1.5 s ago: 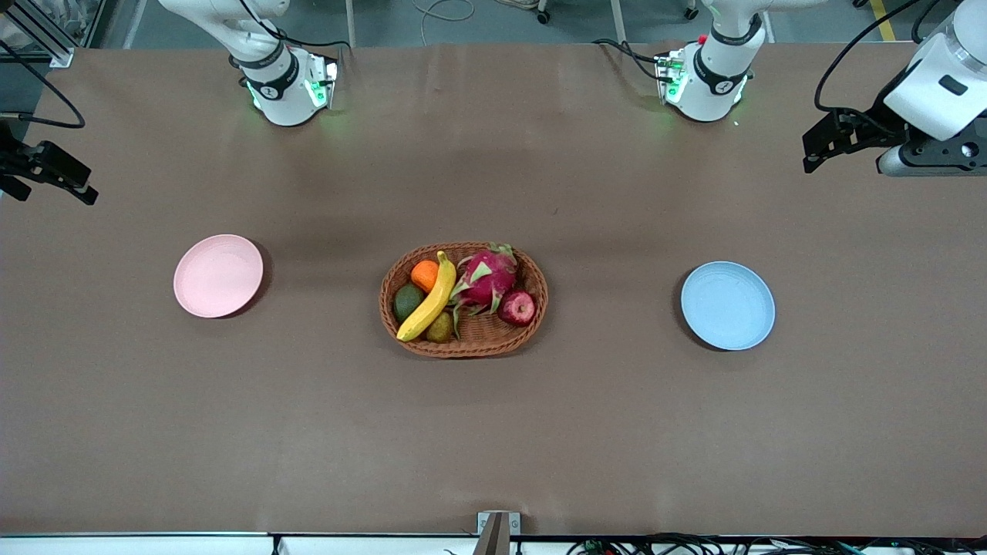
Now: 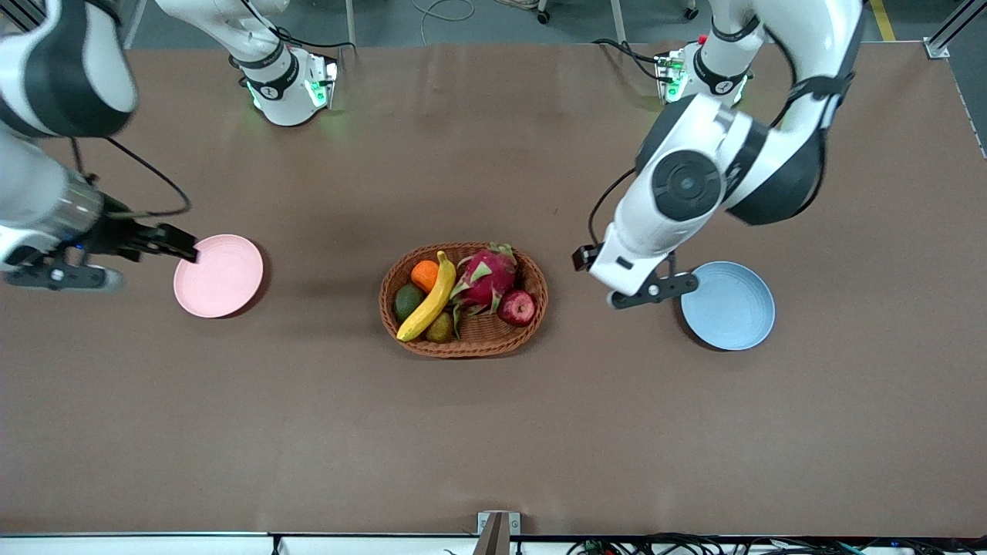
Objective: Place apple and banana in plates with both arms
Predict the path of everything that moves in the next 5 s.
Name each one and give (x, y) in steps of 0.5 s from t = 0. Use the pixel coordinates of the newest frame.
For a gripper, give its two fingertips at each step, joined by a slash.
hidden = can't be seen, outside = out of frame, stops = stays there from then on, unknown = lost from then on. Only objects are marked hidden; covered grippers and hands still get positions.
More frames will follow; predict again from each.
yellow banana: (430, 299) (430, 299) (430, 299) (431, 298) (432, 297) (433, 296) (433, 297) (432, 297) (395, 294) (272, 293) (221, 287)
red apple: (517, 308) (517, 308) (517, 308) (523, 309) (532, 309) (542, 310) (618, 302) (701, 294) (737, 293) (733, 303) (731, 305)
robot's left gripper: (587, 266)/(636, 254) (527, 300)/(565, 277) (509, 317)/(538, 288) (501, 316)/(528, 287) (503, 318)/(525, 295) (520, 319)/(542, 294) (637, 314)/(666, 291) (712, 305)/(743, 292) (723, 297)/(752, 289) (715, 305)/(745, 295) (729, 311)/(769, 300)
robot's right gripper: (146, 257)/(199, 259) (343, 283)/(387, 295) (390, 294)/(430, 308) (411, 300)/(438, 314) (417, 302)/(441, 316) (425, 299)/(447, 311) (431, 297)/(450, 307) (433, 299)/(448, 305) (406, 296)/(423, 303) (250, 299)/(270, 300) (200, 277)/(219, 276)

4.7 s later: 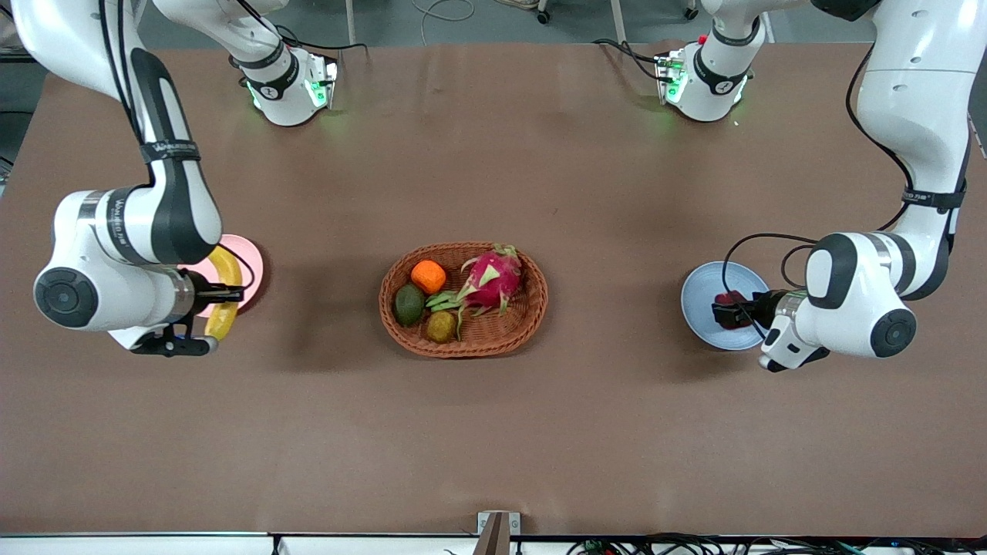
yellow banana: (225, 293) (218, 284) (212, 275) stops
robot's left gripper: (715, 309)/(752, 298) (743, 309)/(785, 298) (784, 286)/(836, 275) (822, 228)/(883, 217) (823, 171)/(891, 166) (820, 156)/(887, 151) stops
robot's right gripper: (220, 292)/(239, 292) (189, 270)/(207, 269) (202, 266)/(219, 265) (206, 269)/(222, 268) (196, 272)/(228, 271) (85, 256)/(139, 259) (15, 235)/(79, 243) outside/(59, 245) (9, 217)/(71, 222) (20, 197)/(80, 202) (24, 198)/(84, 203)

